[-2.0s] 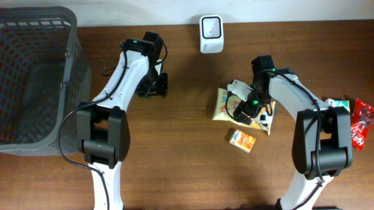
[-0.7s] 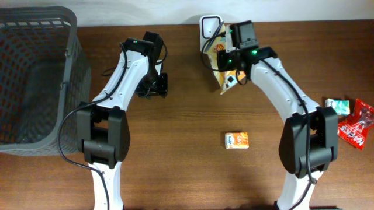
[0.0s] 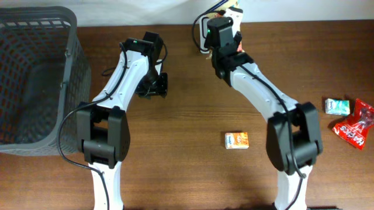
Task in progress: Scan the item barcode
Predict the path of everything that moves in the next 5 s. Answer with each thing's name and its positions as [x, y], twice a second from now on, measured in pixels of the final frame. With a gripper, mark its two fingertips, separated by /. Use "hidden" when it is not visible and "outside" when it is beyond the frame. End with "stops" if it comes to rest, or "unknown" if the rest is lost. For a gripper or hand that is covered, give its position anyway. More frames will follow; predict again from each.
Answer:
yellow snack bag: [225, 28] [222, 28] [226, 34] [224, 28] [221, 23] [224, 25] [227, 29] [220, 44] [268, 62] [315, 79] [341, 108]
robot's right gripper: [222, 28]/[222, 29] [219, 32]/[219, 32] [222, 38]/[222, 38] [217, 31]/[217, 31] [217, 22]/[218, 22] [222, 26]/[222, 26] [222, 31]/[222, 31] [222, 39]/[222, 39] [238, 27]/[239, 27] [322, 51]/[322, 51] [356, 98]/[357, 98]

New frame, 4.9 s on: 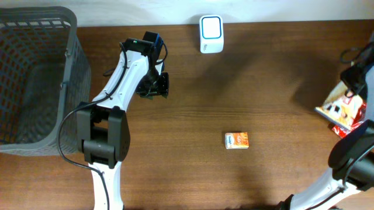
yellow snack bag: [342, 107] [335, 113] stops
robot's left gripper: [153, 98]/[165, 97] [152, 98]/[166, 97] [156, 100]/[172, 98] [204, 114]/[223, 121] [225, 125]/[240, 137] [231, 135]/[241, 144] [230, 127]/[243, 139] [212, 110]/[226, 118] [232, 118]/[245, 135] [236, 132]/[246, 150] [234, 139]/[240, 150]
robot's right gripper: [356, 91]/[356, 91] [350, 83]/[371, 106] [342, 61]/[361, 89] [343, 63]/[363, 91] stops

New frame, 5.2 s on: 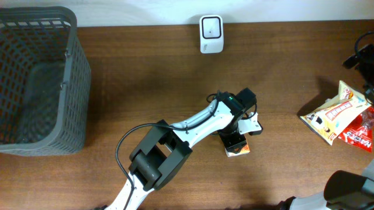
small orange tissue pack: [237, 146] [226, 111] [206, 85] [206, 86] [212, 92] [210, 91] [209, 90] [208, 89] [208, 88] [205, 84] [201, 80]
robot's left gripper: [232, 142]/[238, 152] [235, 127]/[235, 127] [197, 70]/[197, 70] [206, 89]/[207, 90] [214, 95]/[218, 101] [205, 79]/[212, 86] [191, 84]/[196, 85] [200, 90]/[208, 93] [200, 87]/[203, 88] [193, 89]/[193, 89] [187, 87]/[189, 88]

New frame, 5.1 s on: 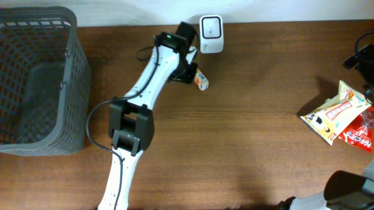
small orange tissue pack: [200, 79] [200, 79] [200, 79] [200, 79] [200, 79] [200, 79] [200, 79] [207, 78] [217, 76] stops
robot's left gripper: [179, 79]/[191, 82] [145, 50]/[174, 52] [144, 57]/[172, 58] [158, 77]/[163, 77] [150, 79]/[155, 79] [154, 75]/[158, 75] [172, 75]/[175, 74] [199, 79]/[201, 79] [214, 78]/[217, 78] [161, 56]/[184, 57] [134, 62]/[161, 62]
robot's right gripper: [343, 64]/[364, 91] [343, 64]/[364, 91] [343, 64]/[364, 91] [343, 63]/[364, 91] [343, 64]/[364, 91] [343, 64]/[364, 91] [343, 64]/[364, 91] [343, 64]/[364, 91] [343, 64]/[364, 91] [343, 64]/[364, 91] [334, 52]/[352, 78]

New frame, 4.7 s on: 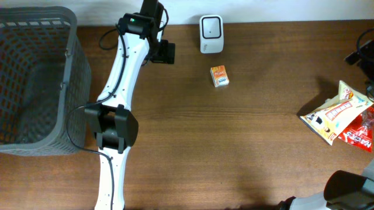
small orange tissue pack: [220, 76] [220, 76] [220, 76] [220, 76] [220, 76] [220, 77] [220, 77] [214, 51] [207, 18] [212, 22] [244, 26]
robot's left gripper: [142, 59]/[169, 60] [133, 64]/[160, 62] [125, 70]/[153, 68] stops
robot's right gripper: [346, 59]/[366, 86] [279, 53]/[304, 70] [214, 71]/[233, 68] [211, 70]/[222, 67] [211, 76]/[218, 73] [213, 78]/[219, 76] [216, 78]/[216, 78] [202, 36]/[202, 36] [208, 17]/[208, 17] [214, 19]/[214, 19] [252, 20]/[252, 21]

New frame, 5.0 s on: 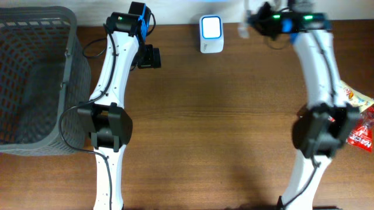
small orange tissue pack: [244, 26] [334, 70] hidden hidden hidden [345, 159] stops
robot's right gripper: [252, 20]/[252, 21] [343, 64]/[343, 65] [358, 96]/[359, 98] [350, 86]/[370, 110] [330, 91]/[361, 116] [300, 113]/[335, 131] [286, 118]/[320, 134] [274, 131]/[303, 138] [270, 124]/[297, 126] [270, 122]/[297, 124] [268, 125]/[294, 128]

